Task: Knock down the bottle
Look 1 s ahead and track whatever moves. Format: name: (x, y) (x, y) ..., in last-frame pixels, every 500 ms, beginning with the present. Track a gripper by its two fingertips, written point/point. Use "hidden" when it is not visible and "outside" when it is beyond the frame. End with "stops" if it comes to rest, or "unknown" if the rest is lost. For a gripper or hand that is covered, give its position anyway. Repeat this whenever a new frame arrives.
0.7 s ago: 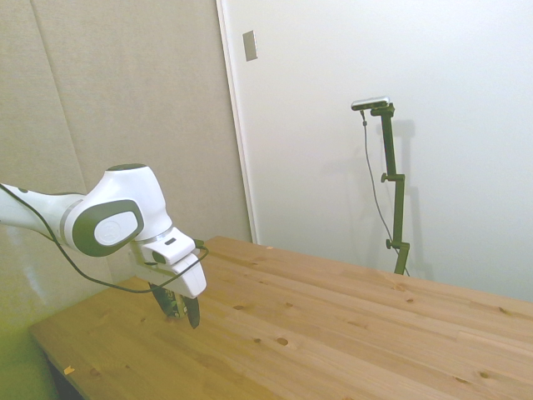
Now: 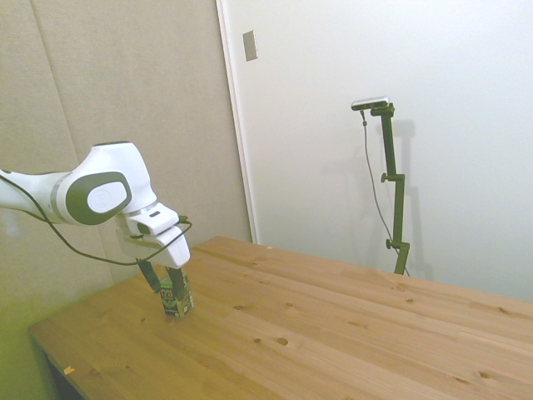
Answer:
gripper: (183, 297)/(161, 289) (168, 282)/(154, 277) (161, 269)/(156, 267)

